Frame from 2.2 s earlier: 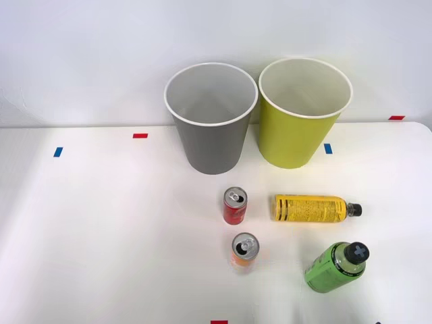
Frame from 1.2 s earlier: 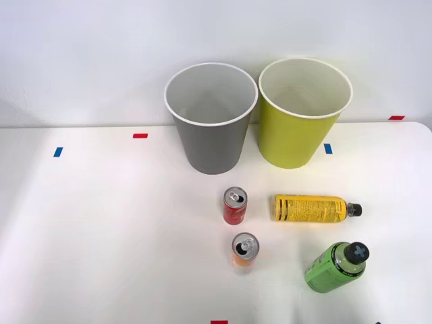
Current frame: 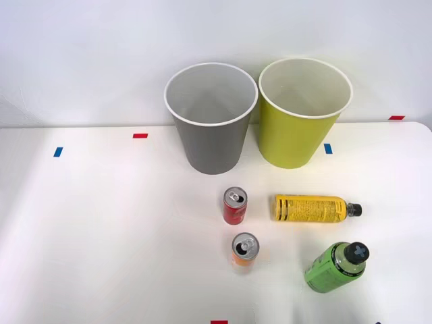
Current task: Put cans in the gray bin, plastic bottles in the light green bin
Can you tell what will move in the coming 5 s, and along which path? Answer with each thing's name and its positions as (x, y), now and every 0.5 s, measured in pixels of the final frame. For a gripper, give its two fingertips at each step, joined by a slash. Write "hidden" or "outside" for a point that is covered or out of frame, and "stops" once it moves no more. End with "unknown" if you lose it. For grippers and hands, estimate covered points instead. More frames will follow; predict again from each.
robot gripper with blue fingers: (315, 323)/(378, 323) (315, 323)/(378, 323) (315, 323)/(378, 323) (315, 323)/(378, 323) (323, 320)/(387, 320) (329, 314)/(393, 313) (319, 300)/(380, 296) (317, 285)/(377, 281) (309, 260)/(367, 256) (309, 249)/(362, 243) (321, 250)/(362, 246)

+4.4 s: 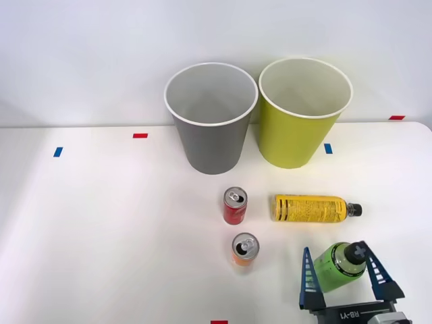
green plastic bottle with black cap: (336, 268) (341, 268) (345, 269) (346, 241) (342, 192) (338, 141) (336, 96) (335, 51) (325, 49) (308, 84) (292, 119)
robot gripper with blue fingers: (306, 248)/(362, 242) (318, 249)/(362, 245) (331, 250)/(361, 249) (332, 222)/(362, 220) (328, 171)/(358, 168) (323, 120)/(354, 116) (324, 74)/(355, 72) (324, 29)/(355, 27) (319, 8)/(356, 6) (311, 9)/(357, 6) (302, 10)/(358, 5)

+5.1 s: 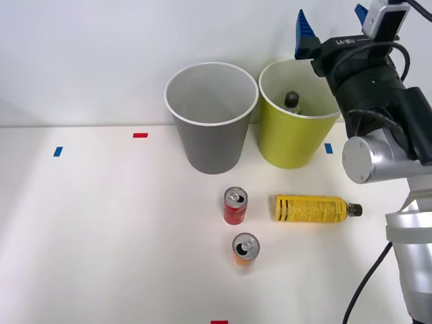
robot gripper with blue fingers: (301, 10)/(358, 5) (329, 64)/(390, 61) (357, 118)/(423, 117) (353, 167)/(418, 164) (350, 215)/(413, 212) (343, 249)/(405, 246) (333, 275)/(396, 270) (324, 300)/(387, 295) (313, 314)/(375, 308) (300, 321)/(362, 316) (295, 323)/(356, 319)

